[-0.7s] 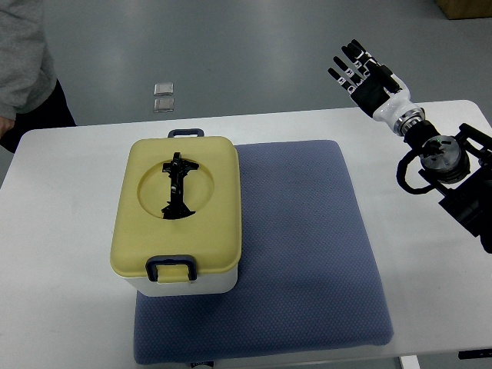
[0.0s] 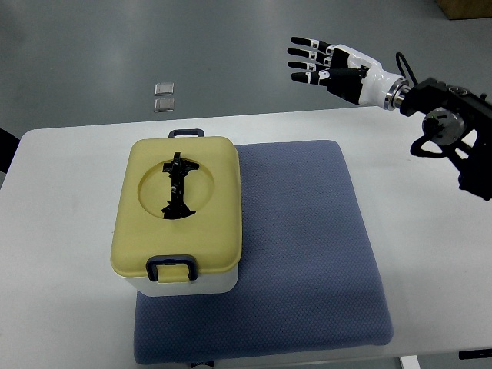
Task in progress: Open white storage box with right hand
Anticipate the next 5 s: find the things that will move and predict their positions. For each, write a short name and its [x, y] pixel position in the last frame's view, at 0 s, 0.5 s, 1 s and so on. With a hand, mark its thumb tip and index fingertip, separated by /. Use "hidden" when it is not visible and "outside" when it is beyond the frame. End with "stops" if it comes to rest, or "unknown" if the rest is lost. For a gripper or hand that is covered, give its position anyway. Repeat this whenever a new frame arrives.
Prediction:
yellow lid with black handle: [178, 204] [178, 204] [178, 204] [178, 204] [178, 204] [179, 205] [173, 194] [231, 121] [324, 162] [318, 222] [304, 234]
white storage box: [178, 221] [178, 221] [178, 221] [178, 221] [178, 221] [178, 221] [178, 222] [178, 223] [178, 223] [173, 223] [168, 223]
black and white robot hand: [321, 75]/[292, 39] [261, 122]/[215, 76] [201, 170]/[137, 114] [194, 175]/[132, 120] [188, 181]/[128, 127] [184, 179]/[144, 151] [174, 158]/[150, 153] [243, 73]/[219, 70] [329, 123]/[308, 121] [313, 190]/[294, 189] [317, 208]/[277, 172]

